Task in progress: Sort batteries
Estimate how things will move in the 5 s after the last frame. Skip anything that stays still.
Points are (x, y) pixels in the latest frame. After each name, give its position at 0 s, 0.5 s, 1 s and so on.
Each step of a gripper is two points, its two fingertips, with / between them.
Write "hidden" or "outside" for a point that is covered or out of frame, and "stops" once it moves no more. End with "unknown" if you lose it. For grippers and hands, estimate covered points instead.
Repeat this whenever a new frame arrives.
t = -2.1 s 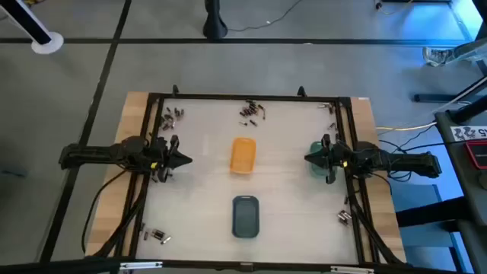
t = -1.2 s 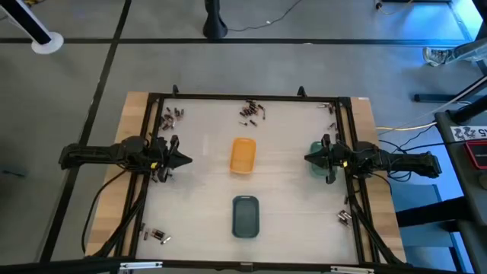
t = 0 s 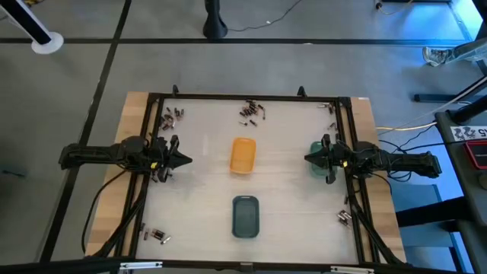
orange tray: (243, 155) (243, 155) (243, 155) (243, 155) (243, 155) (243, 155) (243, 155) (243, 155) (244, 155) (250, 156) (255, 157)
robot's left gripper: (192, 161)/(192, 161) (192, 161)/(192, 161) (191, 158)/(191, 158) (190, 138)/(190, 138) (185, 126)/(185, 126) (193, 119)/(195, 122) stops
robot's right gripper: (304, 159)/(304, 157) (304, 159)/(304, 157) (306, 153)/(306, 151) (318, 128)/(319, 127) (304, 117)/(305, 116) (292, 106)/(296, 102) (298, 101)/(304, 97) (259, 116)/(263, 111) (253, 124)/(258, 118) (253, 127)/(258, 122) (255, 127)/(256, 125)

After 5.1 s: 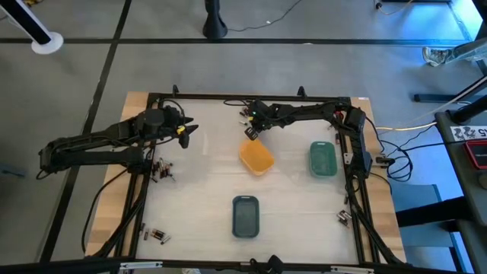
orange tray: (256, 157) (256, 157) (256, 158) (256, 158) (256, 158) (256, 158) (255, 158) (254, 159) (247, 161) stops
black and copper battery: hidden hidden (251, 137) hidden hidden (258, 159) (258, 160) (257, 161) (253, 164) stops
robot's left gripper: (194, 119)/(198, 125) (196, 124)/(200, 130) (211, 135)/(214, 142) (220, 142)/(222, 149) (229, 145)/(231, 152) (231, 147)/(234, 153) (226, 149)/(229, 156) (226, 149)/(229, 156) (226, 150)/(229, 156) (223, 152)/(226, 158) (197, 167)/(201, 172)
robot's right gripper: (256, 127)/(256, 126) (255, 121)/(256, 120) (254, 124)/(254, 124) (256, 154)/(257, 154) (262, 157)/(263, 156) (262, 155)/(265, 150) (275, 146)/(275, 146) (271, 160)/(271, 160) (261, 167)/(261, 167) (261, 166)/(261, 166) (265, 152)/(265, 152)

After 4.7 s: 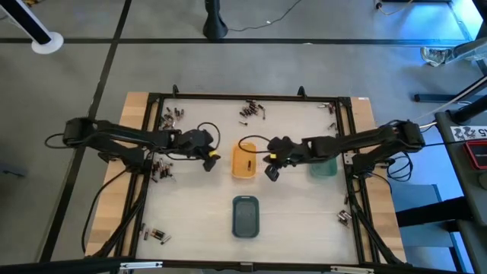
black and silver battery: (172, 177) (172, 177) (172, 177) (172, 177) (172, 177) hidden hidden hidden hidden hidden (230, 176)
robot's left gripper: (216, 152)/(219, 158) (195, 168)/(199, 173) (192, 176)/(197, 180) (192, 167)/(197, 172) (175, 181)/(182, 183) (170, 181)/(178, 181) (170, 182)/(178, 181) (170, 180)/(178, 178) (176, 178)/(177, 178) (190, 181)/(190, 181) (223, 180)/(223, 180)
robot's right gripper: (264, 158)/(264, 158) (265, 150)/(265, 150) (260, 151)/(260, 151) (267, 152)/(267, 152) (266, 149)/(266, 149) (267, 147)/(267, 147) (266, 151)/(266, 151) (267, 155)/(267, 155) (269, 150)/(269, 150) stops

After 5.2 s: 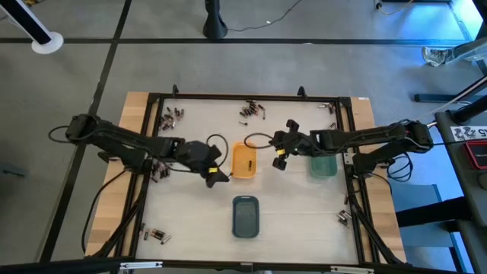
black and silver battery: (230, 176) hidden hidden hidden (243, 221) (243, 226) (243, 231) stops
robot's left gripper: (229, 180)/(230, 180) (234, 187)/(234, 188) (242, 201)/(242, 202) (241, 208)/(241, 210) (244, 202)/(242, 209) (230, 163)/(230, 171) (219, 144)/(221, 152) stops
robot's right gripper: (270, 141)/(270, 141) (270, 129)/(270, 128) (271, 130)/(271, 130) (270, 130)/(270, 130) (274, 137)/(274, 137) (289, 162)/(289, 162) (328, 211)/(330, 209) (339, 223)/(343, 219) (342, 224)/(347, 220) (343, 224)/(347, 220) (344, 231)/(348, 227)

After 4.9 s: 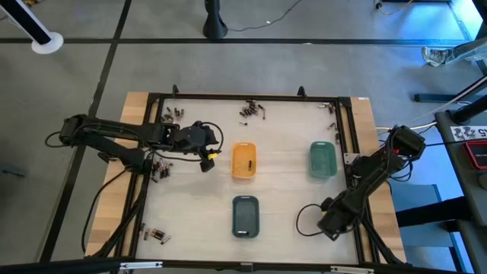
robot's left gripper: (219, 143)/(221, 150) (219, 143)/(221, 150) (219, 143)/(221, 150) (219, 143)/(221, 150) (219, 143)/(221, 150) (219, 143)/(221, 150) (218, 140)/(221, 148) (217, 132)/(220, 139) (217, 133)/(220, 140) (210, 130)/(212, 137) (207, 132)/(210, 138)
robot's right gripper: (343, 229)/(347, 225) (344, 232)/(347, 229) (345, 230)/(346, 229) (340, 227)/(341, 225) (325, 202)/(327, 201) (315, 172)/(317, 171) (322, 159)/(324, 158) (322, 157)/(326, 155) (318, 155)/(322, 152) (298, 160)/(302, 158) (305, 198)/(307, 194)

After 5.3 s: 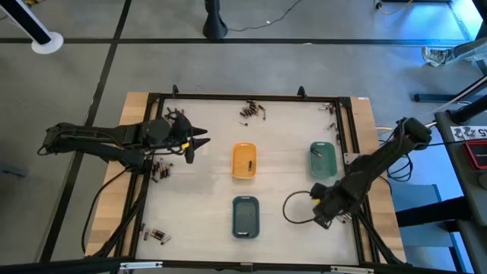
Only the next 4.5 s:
robot's left gripper: (207, 131)/(210, 138) (208, 132)/(210, 138) (208, 132)/(210, 138) (208, 132)/(210, 138) (207, 132)/(210, 139) (207, 132)/(210, 138) (207, 131)/(210, 137) (206, 134)/(208, 141) (207, 138)/(209, 145) (210, 146)/(212, 153)
robot's right gripper: (325, 212)/(328, 208) (337, 216)/(340, 212) (341, 220)/(344, 216) (337, 221)/(340, 217) (338, 222)/(341, 218) (338, 219)/(339, 219) (329, 220)/(329, 219) (282, 196)/(282, 196) (253, 199)/(254, 198) (251, 201)/(251, 200)

